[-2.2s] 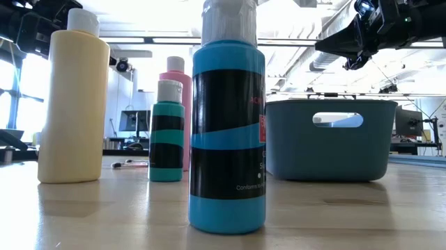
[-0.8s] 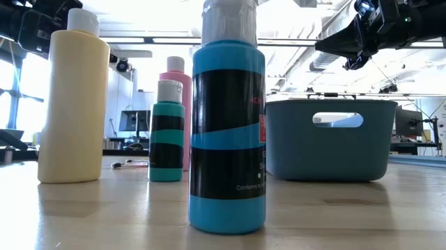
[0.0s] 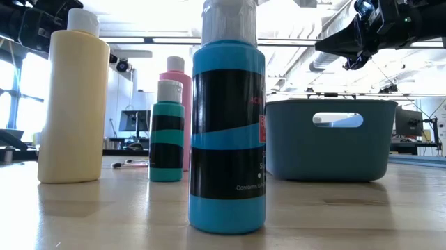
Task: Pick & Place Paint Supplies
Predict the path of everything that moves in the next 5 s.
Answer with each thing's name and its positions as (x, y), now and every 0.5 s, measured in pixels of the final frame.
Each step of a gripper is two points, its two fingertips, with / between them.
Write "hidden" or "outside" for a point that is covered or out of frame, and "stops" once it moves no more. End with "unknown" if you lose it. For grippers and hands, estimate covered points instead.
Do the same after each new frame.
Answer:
robot's left gripper: (119, 59)/(114, 58) (118, 59)/(113, 57) (117, 57)/(112, 54) (117, 58)/(112, 55) (117, 58)/(112, 55) (117, 60)/(112, 56) (118, 55)/(114, 51) (123, 43)/(119, 37) (124, 45)/(121, 39) (126, 37)/(123, 32) (129, 39)/(127, 34)
robot's right gripper: (316, 46)/(316, 46) (316, 45)/(316, 45) (316, 45)/(316, 45) (316, 44)/(316, 45) (316, 44)/(316, 44) (317, 42)/(317, 42) (317, 42)/(317, 42) (317, 42)/(317, 42) (317, 42)/(317, 42) (317, 42)/(317, 42) (315, 31)/(315, 31)

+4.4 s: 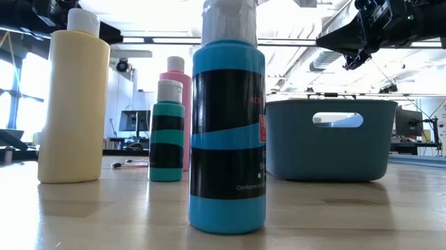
robot's left gripper: (125, 38)/(122, 33) (129, 37)/(126, 32) (131, 40)/(131, 36) (131, 38)/(132, 34) (130, 46)/(131, 43) stops
robot's right gripper: (317, 42)/(317, 42) (316, 30)/(316, 30) (302, 36)/(302, 36) (286, 37)/(286, 37) (274, 61)/(274, 61) (258, 71)/(258, 71) (263, 82)/(263, 82) (266, 83)/(266, 84) (265, 86)/(269, 89) stops

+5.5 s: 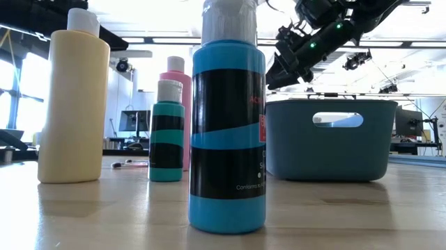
robot's right gripper: (261, 84)/(268, 88) (251, 96)/(260, 98) (252, 96)/(260, 100) (246, 100)/(255, 104) (245, 99)/(255, 103) (246, 100)/(254, 102) (248, 100)/(252, 102) (248, 100)/(253, 102) stops

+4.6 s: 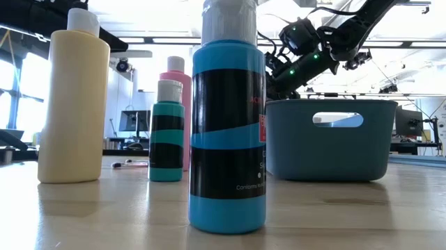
pink paint bottle: hidden hidden hidden hidden hidden (267, 84) (275, 65) (286, 54) (295, 60) (292, 75) (282, 97)
robot's right gripper: (249, 104)/(254, 105) (248, 103)/(255, 105) (247, 102)/(254, 104) (249, 102)/(253, 104) (249, 102)/(253, 103) (258, 70)/(262, 73) (279, 25)/(282, 30) (288, 13)/(290, 20) (296, 17)/(298, 25) (278, 42)/(281, 48) (268, 58)/(272, 64)

